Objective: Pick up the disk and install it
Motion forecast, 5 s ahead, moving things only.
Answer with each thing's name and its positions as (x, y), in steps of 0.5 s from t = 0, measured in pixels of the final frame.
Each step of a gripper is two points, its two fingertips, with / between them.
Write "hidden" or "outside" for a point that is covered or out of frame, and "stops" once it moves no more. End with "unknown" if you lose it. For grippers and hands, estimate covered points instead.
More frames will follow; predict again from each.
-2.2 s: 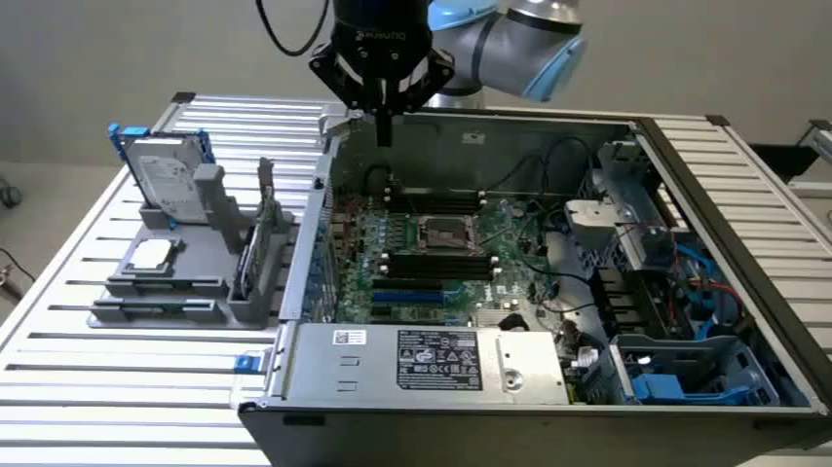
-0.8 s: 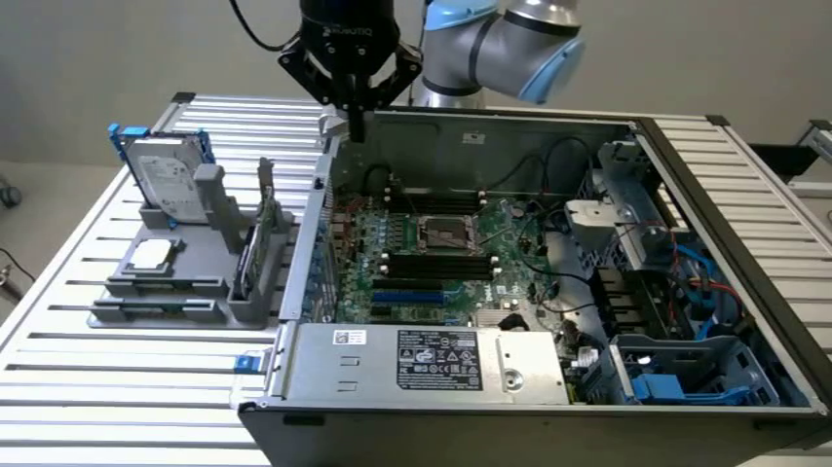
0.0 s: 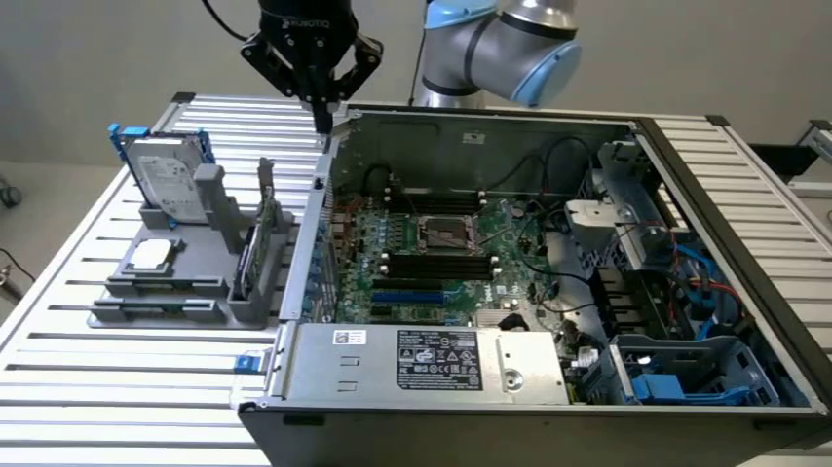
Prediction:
black robot gripper: (320, 132)/(329, 132) (301, 127)/(309, 127) (282, 122)/(290, 122) (263, 119)/(271, 119) (246, 118)/(254, 118) (229, 115)/(237, 115) (213, 115)/(220, 115) (195, 114)/(203, 114) (177, 114)/(185, 114) (159, 113)/(167, 113) (141, 113)/(149, 113)

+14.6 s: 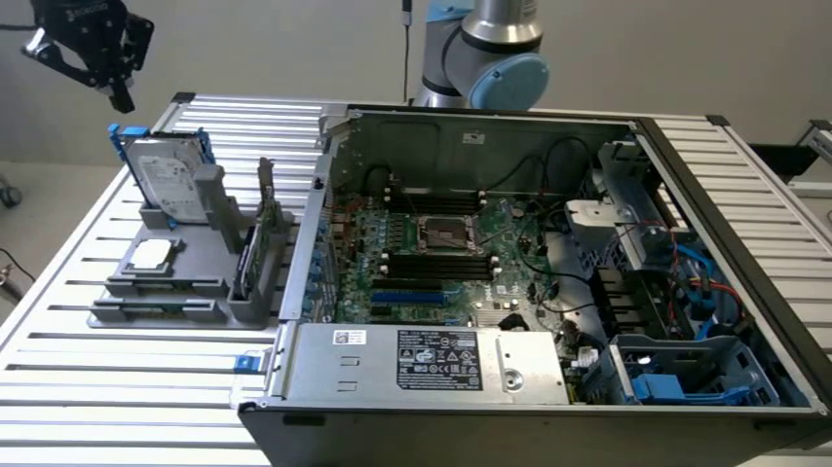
black robot gripper: (122, 112)/(130, 110) (122, 112)/(130, 110) (122, 112)/(130, 110) (122, 112)/(130, 110) (122, 112)/(129, 110) (122, 114)/(130, 110) (121, 116)/(132, 109) (120, 119)/(134, 108) (120, 122)/(137, 108) (120, 129)/(138, 113) (121, 136)/(140, 118)

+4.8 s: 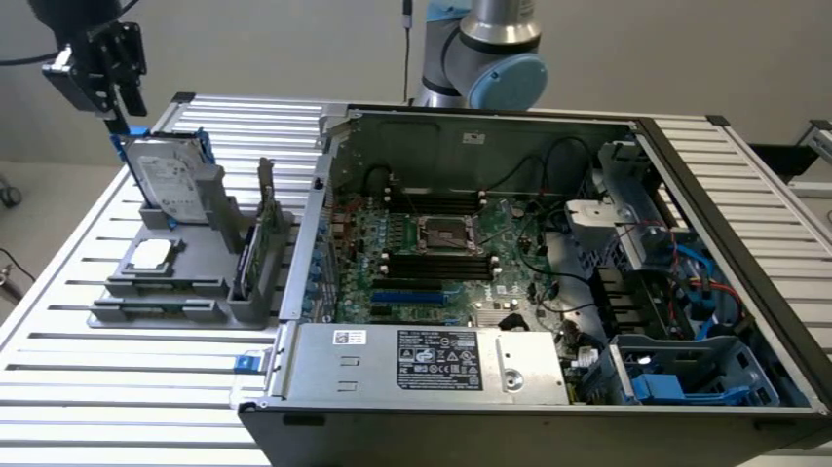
black robot gripper: (120, 134)/(139, 115) (122, 139)/(141, 121) (125, 144)/(143, 126) (128, 150)/(145, 132) (131, 155)/(146, 137) (134, 160)/(149, 142) (137, 165)/(151, 147) stops

